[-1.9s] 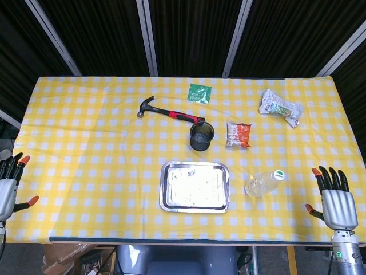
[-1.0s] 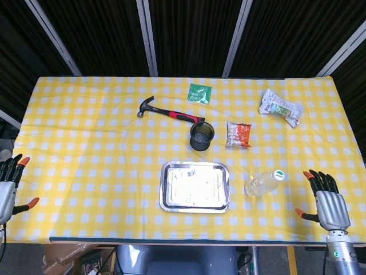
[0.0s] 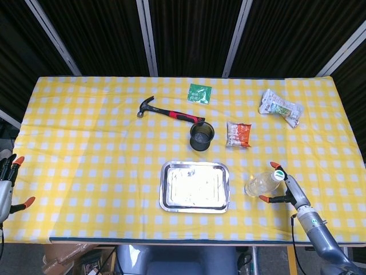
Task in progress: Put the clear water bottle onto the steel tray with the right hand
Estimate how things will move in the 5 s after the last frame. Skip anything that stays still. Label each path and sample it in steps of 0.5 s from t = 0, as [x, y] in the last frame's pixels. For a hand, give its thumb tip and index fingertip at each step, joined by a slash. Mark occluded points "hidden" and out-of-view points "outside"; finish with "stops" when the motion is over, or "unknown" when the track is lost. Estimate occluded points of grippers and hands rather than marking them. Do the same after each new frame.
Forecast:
clear water bottle: [264, 184] [257, 185] [259, 184] [257, 183] [229, 189] [219, 187] [222, 177] [222, 181] [217, 197] [232, 172] [230, 182]
right hand: [259, 197]/[271, 163] [246, 200]/[253, 167] [246, 192]/[250, 176] [242, 189]/[244, 178] [214, 196]/[216, 183] [204, 194]/[207, 181] [207, 186]/[209, 170] [207, 190]/[210, 176] [204, 205]/[205, 193] [214, 183]/[217, 167] [214, 193]/[217, 179]

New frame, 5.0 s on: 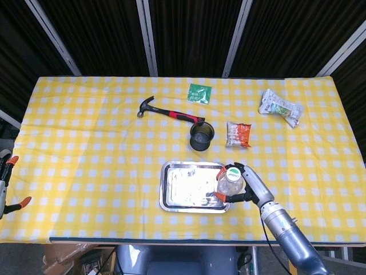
clear water bottle: [230, 182] [239, 184] [262, 186] [256, 188] [219, 187] [254, 184] [249, 187] [206, 183] [192, 184] [195, 190] [195, 195]
right hand: [214, 193]/[217, 179] [224, 192]/[226, 180] [247, 190]/[249, 180] [241, 193]/[243, 182] [205, 195]/[207, 183] [239, 189]/[242, 179] [234, 192]/[236, 182] [191, 191]/[194, 180] [178, 190]/[182, 180] [181, 198]/[185, 177] [187, 207]/[192, 170]

